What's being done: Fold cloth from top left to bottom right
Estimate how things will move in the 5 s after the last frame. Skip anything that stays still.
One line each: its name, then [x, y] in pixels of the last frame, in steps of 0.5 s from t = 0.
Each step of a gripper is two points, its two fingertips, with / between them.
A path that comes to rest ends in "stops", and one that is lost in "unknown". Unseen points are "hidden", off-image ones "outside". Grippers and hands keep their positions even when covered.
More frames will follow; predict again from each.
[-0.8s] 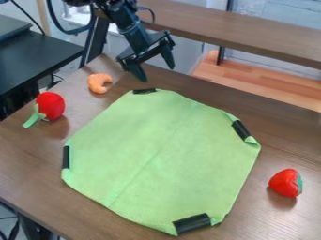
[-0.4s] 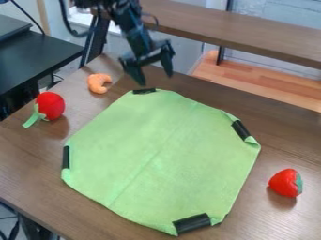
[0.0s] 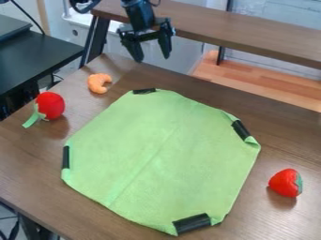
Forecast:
green cloth with black taped corners: [162, 159] [162, 159] [162, 159] [162, 159] [162, 159] [162, 159] [161, 157] [161, 156] [162, 157] [164, 161] [167, 166]
black robot gripper: [139, 62]/[167, 58] [136, 51]/[159, 53] [125, 51]/[143, 55] [125, 67]/[143, 74] [130, 81]/[147, 92] [134, 89]/[149, 100] [136, 93]/[144, 98] [138, 96]/[143, 98] [145, 100]/[150, 101] [159, 113]/[164, 115] [172, 134]/[177, 135]

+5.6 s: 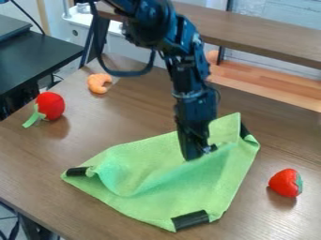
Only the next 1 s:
green cloth with black taped corners: [171, 173] [172, 177] [172, 179]
black robot gripper: [188, 159]/[194, 160] [199, 176]/[205, 180] [202, 183]/[212, 195]

